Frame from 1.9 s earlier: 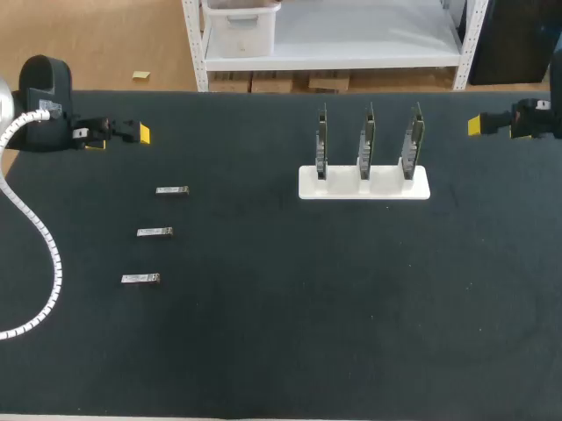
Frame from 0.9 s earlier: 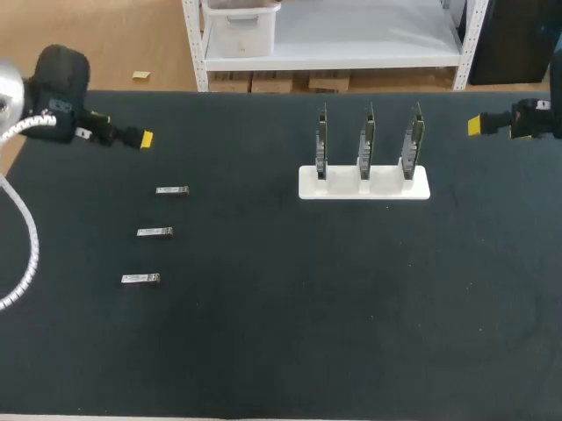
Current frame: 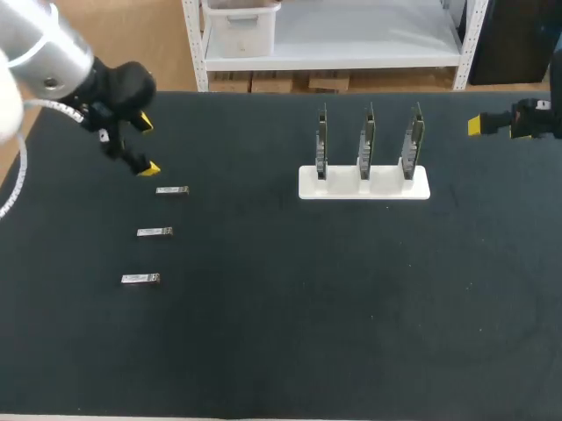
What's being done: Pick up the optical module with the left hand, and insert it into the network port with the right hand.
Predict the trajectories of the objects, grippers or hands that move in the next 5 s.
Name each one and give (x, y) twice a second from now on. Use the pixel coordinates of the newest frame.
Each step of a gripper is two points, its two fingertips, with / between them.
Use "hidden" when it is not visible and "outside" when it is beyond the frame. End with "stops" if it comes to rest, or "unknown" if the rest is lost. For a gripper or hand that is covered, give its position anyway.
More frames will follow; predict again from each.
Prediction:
silver optical module: (172, 190) (172, 190) (172, 190) (172, 190) (172, 190) (172, 190) (175, 177) (171, 91) (188, 12) (239, 20) (275, 36)
robot's left gripper: (146, 131)/(153, 170) (156, 148)/(151, 186) (157, 165)/(152, 201) (165, 174)/(160, 211) (160, 179)/(158, 214) (161, 185)/(160, 207) (162, 184)/(162, 189) (160, 101)/(162, 105) (180, 21)/(183, 23) (235, 34)/(237, 37) (271, 53)/(271, 57)

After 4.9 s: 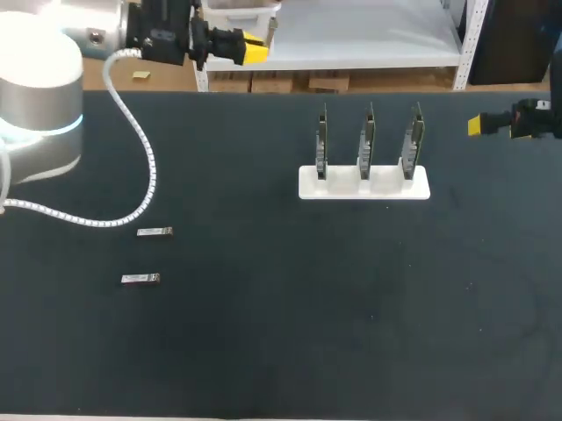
silver optical module: (270, 34) (294, 44) (310, 52) (322, 60) (328, 70) (330, 80) (330, 83) stops
robot's left gripper: (264, 49)/(265, 53) (290, 59)/(290, 63) (312, 66)/(312, 70) (320, 78)/(320, 82) (326, 84)/(326, 88) (327, 96)/(328, 100) (327, 100)/(328, 104) stops
robot's right gripper: (473, 132)/(512, 135) (473, 132)/(512, 135) (473, 132)/(512, 135) (473, 132)/(512, 135) (473, 132)/(512, 135) (473, 132)/(512, 135) (473, 132)/(512, 135) (473, 132)/(512, 135) (473, 132)/(512, 135) (460, 117)/(497, 110) (419, 90)/(444, 69)

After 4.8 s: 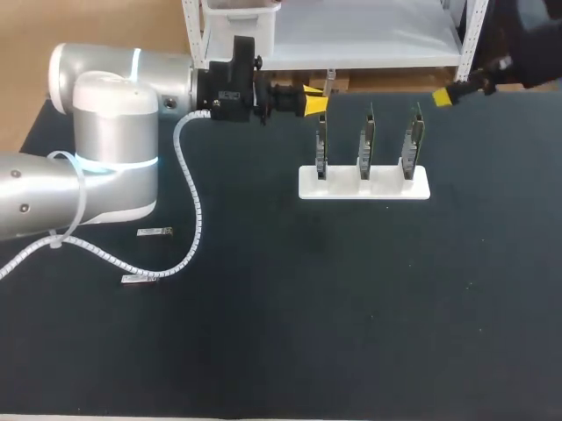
robot's left gripper: (324, 100)/(325, 103) (324, 100)/(325, 103) (324, 100)/(325, 103) (324, 100)/(325, 103) (324, 100)/(325, 103) (324, 100)/(325, 103) (324, 100)/(325, 103) (324, 100)/(325, 103) (324, 100)/(325, 103) (323, 98)/(325, 105) (313, 86)/(318, 117)
robot's right gripper: (438, 101)/(468, 84) (399, 83)/(415, 61) (385, 97)/(385, 74) (366, 98)/(366, 72) (353, 98)/(349, 71) (339, 95)/(335, 67) (331, 94)/(324, 67) (328, 93)/(322, 67) (328, 84)/(326, 76) (329, 84)/(329, 80) (338, 84)/(338, 80)

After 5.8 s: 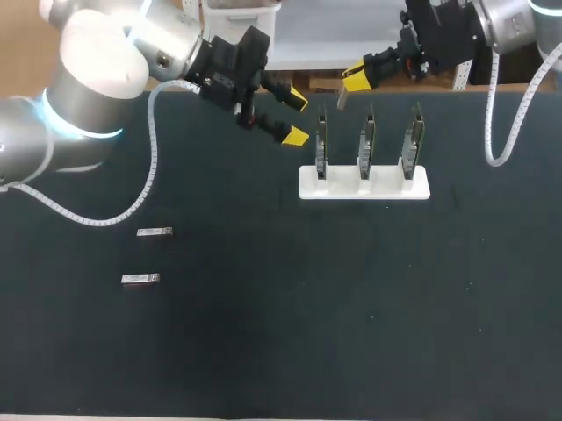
silver optical module: (344, 94) (343, 95) (342, 95) (341, 95) (341, 96) (333, 99) (327, 102) (324, 103) (322, 104) stops
robot's left gripper: (304, 107)/(304, 138) (305, 117)/(302, 148) (304, 120)/(302, 151) (305, 121)/(302, 152) stops
robot's right gripper: (346, 85)/(346, 81) (344, 86)/(344, 82) (344, 87)/(344, 83) (344, 88)/(343, 84) (343, 88)/(343, 83) (338, 90)/(337, 85) (331, 96)/(330, 90) (326, 98)/(325, 93) (324, 96)/(323, 90) stops

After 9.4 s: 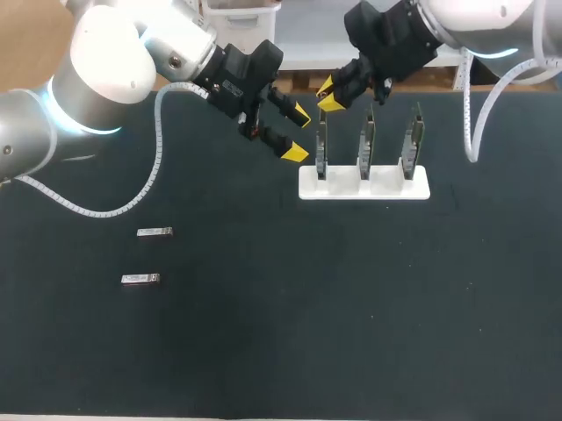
robot's right gripper: (322, 106)/(322, 100) (322, 110)/(321, 102) (322, 119)/(320, 84) (325, 107)/(324, 91) (322, 106)/(322, 106) (322, 109)/(322, 109) (322, 111)/(322, 111) (325, 91)/(325, 91) (377, 96)/(377, 96) (391, 107)/(391, 107) (391, 111)/(391, 111)

